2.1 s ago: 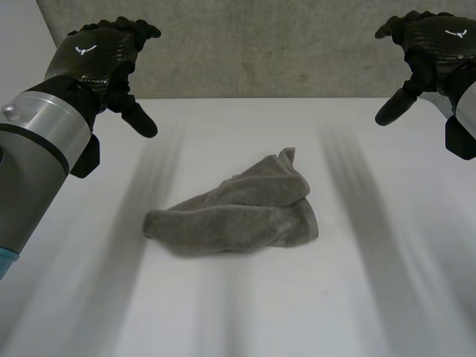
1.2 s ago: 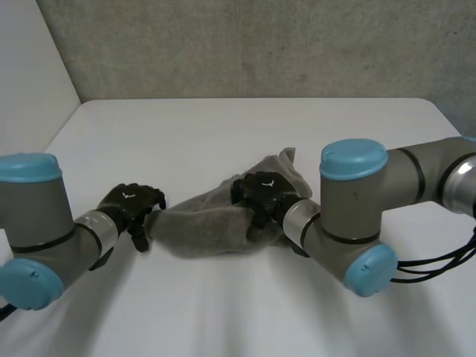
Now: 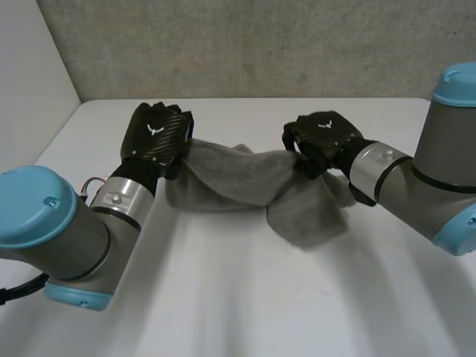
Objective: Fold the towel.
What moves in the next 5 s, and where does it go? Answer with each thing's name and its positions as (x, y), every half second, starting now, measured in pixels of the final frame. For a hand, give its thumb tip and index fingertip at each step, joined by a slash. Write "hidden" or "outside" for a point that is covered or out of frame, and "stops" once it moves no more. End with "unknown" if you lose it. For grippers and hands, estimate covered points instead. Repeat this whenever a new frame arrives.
gray towel: (264, 186) (263, 177) (251, 145) (234, 100) (251, 182) (277, 194) (277, 196) stops
left robot hand: (181, 160)/(189, 140) (158, 126)/(166, 107) (163, 110)/(171, 93) (169, 125)/(183, 95) (212, 254)/(239, 199) (175, 184)/(200, 124) (182, 183)/(206, 137) (189, 182)/(211, 149) (196, 181)/(216, 161) (198, 190)/(218, 172) (197, 182)/(217, 163)
right robot hand: (306, 170)/(290, 150) (326, 155)/(311, 137) (331, 128)/(316, 110) (351, 115)/(341, 98) (376, 187)/(368, 174) (398, 221)/(390, 206) (396, 225)/(387, 210) (393, 229)/(384, 214) (391, 233)/(381, 219) (391, 233)/(381, 219) (393, 227)/(384, 213)

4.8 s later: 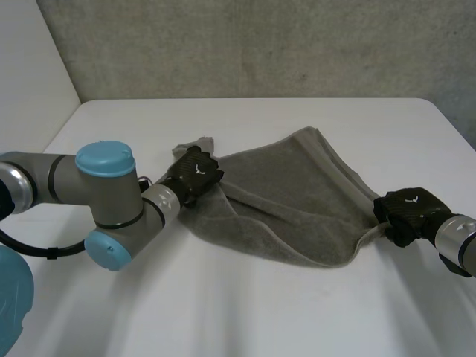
gray towel: (279, 199) (279, 187) (280, 159) (283, 210) (264, 190) (245, 170) (246, 170) (247, 171) (258, 181) (268, 195) (268, 185)
left robot hand: (200, 196)/(219, 178) (166, 151)/(184, 130) (64, 91)/(78, 73) (120, 138)/(129, 124) (109, 158)/(118, 144) (99, 178)/(107, 164) (99, 181)/(107, 167) (100, 184)/(109, 170) (89, 190)/(98, 174) (84, 193)/(95, 177) (120, 164)/(126, 147)
right robot hand: (390, 234)/(381, 219) (395, 221)/(388, 208) outside (386, 147)/(373, 133) (376, 186)/(359, 165) (366, 225)/(346, 197) (376, 222)/(357, 196) (379, 225)/(361, 199) (418, 210)/(402, 193) (440, 194)/(425, 183) (389, 155)/(375, 136)

